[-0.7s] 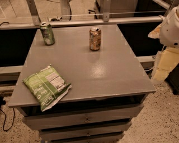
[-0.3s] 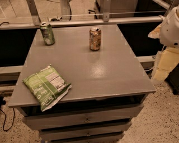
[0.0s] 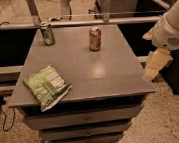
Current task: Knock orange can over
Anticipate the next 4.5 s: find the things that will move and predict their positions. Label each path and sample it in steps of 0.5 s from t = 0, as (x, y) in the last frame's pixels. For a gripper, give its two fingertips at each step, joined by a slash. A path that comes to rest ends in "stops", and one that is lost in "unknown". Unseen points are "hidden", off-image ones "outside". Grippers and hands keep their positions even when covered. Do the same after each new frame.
orange can: (95, 39) (95, 39) (95, 39) (95, 39) (95, 39) (94, 39) (90, 41) (82, 46) (78, 50) (78, 51)
robot gripper: (146, 79)/(143, 37) (130, 71)/(134, 38) (118, 62)/(127, 36) (108, 53)/(120, 32) (99, 49)/(110, 30) (89, 47)/(98, 30) (84, 45)/(94, 27) (83, 44)/(93, 25) (89, 46)/(96, 25) (92, 47)/(99, 26)

